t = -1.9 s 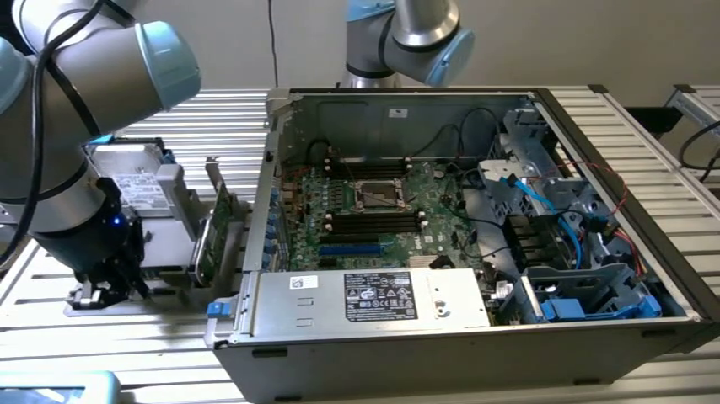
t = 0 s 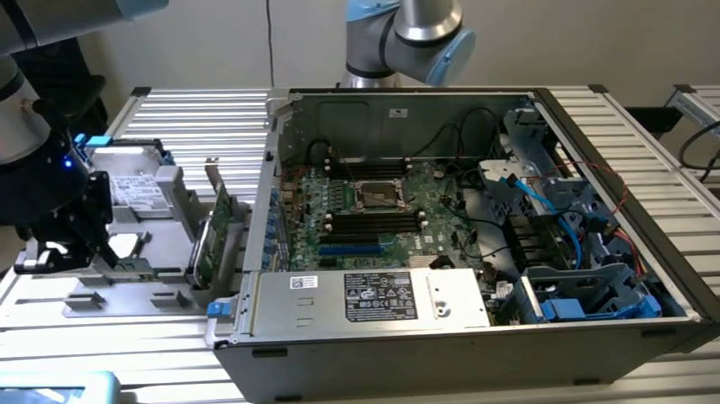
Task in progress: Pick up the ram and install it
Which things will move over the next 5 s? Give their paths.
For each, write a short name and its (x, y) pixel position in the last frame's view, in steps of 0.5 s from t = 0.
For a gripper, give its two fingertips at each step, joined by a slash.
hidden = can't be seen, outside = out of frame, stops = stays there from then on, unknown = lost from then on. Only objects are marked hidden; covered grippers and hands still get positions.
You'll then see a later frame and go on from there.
green RAM stick: (87, 266) (89, 258) (92, 250) (95, 242) (107, 235) (119, 227) (132, 220) (151, 217) (171, 214) (189, 211) (208, 209)
gripper: (108, 263)/(106, 265) (108, 255)/(106, 258) (111, 246)/(109, 249) (118, 239)/(116, 242) (127, 230)/(126, 233) (138, 222)/(137, 225) (156, 217)/(155, 220) (176, 213)/(175, 216) (194, 210)/(193, 213) (215, 208)/(214, 211) (235, 207)/(234, 210)

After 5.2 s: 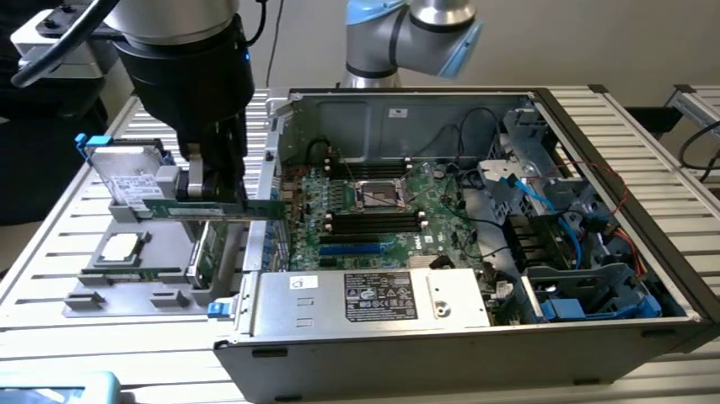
green RAM stick: (215, 209) (237, 208) (259, 207) (282, 205) (305, 203) (325, 195) (346, 187) (357, 179) (366, 172) (370, 167) (372, 163)
gripper: (243, 206)/(242, 209) (265, 205)/(265, 208) (288, 205)/(287, 208) (310, 203)/(309, 206) (332, 200)/(332, 203) (351, 193)/(351, 195) (366, 185)/(367, 188) (378, 178)/(378, 180) (386, 170)/(386, 173) (391, 165)/(391, 167) (392, 159)/(393, 161)

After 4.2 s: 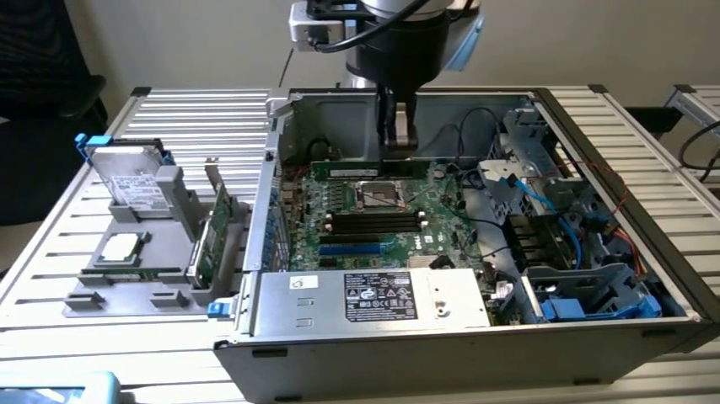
green RAM stick: (369, 169) (371, 165) (373, 162) (375, 158) (376, 154) (376, 153) (378, 154) (378, 154) (378, 156) (376, 159) (376, 163)
gripper: (388, 168)/(388, 170) (392, 162)/(392, 165) (392, 157)/(393, 160) (392, 156)/(392, 158) (391, 152)/(391, 154) (392, 151)/(393, 153) (393, 152)/(394, 154) (393, 153)/(393, 155) (393, 155)/(393, 157) (392, 158)/(392, 160) (391, 162)/(391, 164)

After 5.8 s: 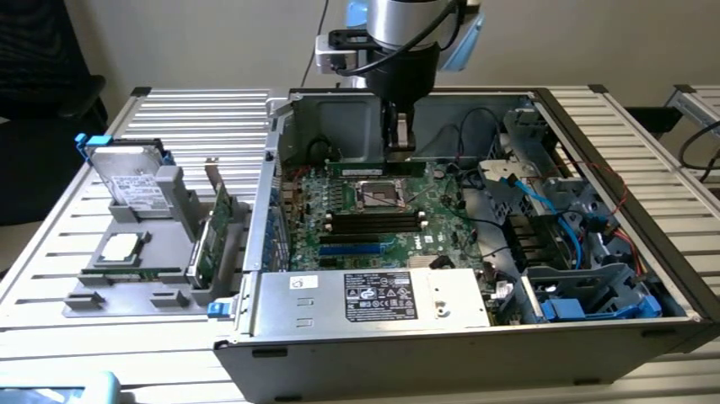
green RAM stick: (376, 169) (376, 171) (376, 173) (376, 177) (376, 179) (376, 181) (376, 183) (376, 185) (376, 188) (376, 192) (377, 196)
gripper: (390, 169)/(391, 170) (390, 169)/(391, 171) (390, 172)/(390, 174) (390, 176)/(390, 178) (390, 180)/(390, 182) (390, 181)/(390, 183) (390, 181)/(390, 183) (389, 183)/(390, 185) (389, 187)/(389, 189) (389, 192)/(389, 193) (390, 196)/(390, 197)

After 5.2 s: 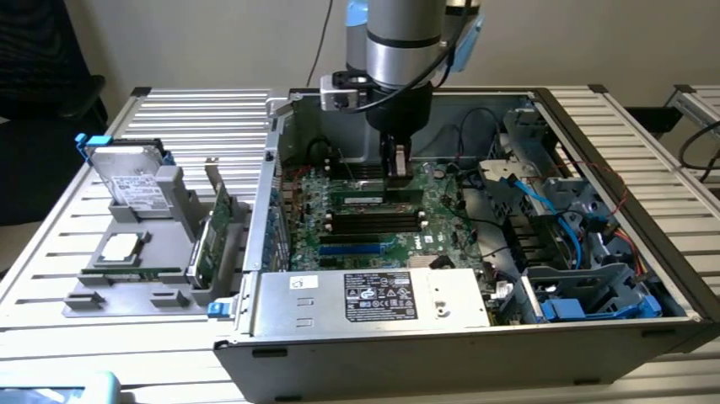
green RAM stick: (377, 198) (377, 199) (377, 200) (377, 202) (377, 204) (377, 206) (377, 207) stops
gripper: (390, 197)/(390, 199) (390, 198)/(390, 200) (390, 198)/(391, 200) (390, 200)/(390, 202) (390, 203)/(390, 204) (390, 205)/(390, 207) (390, 206)/(390, 208) (390, 208)/(390, 210) stops

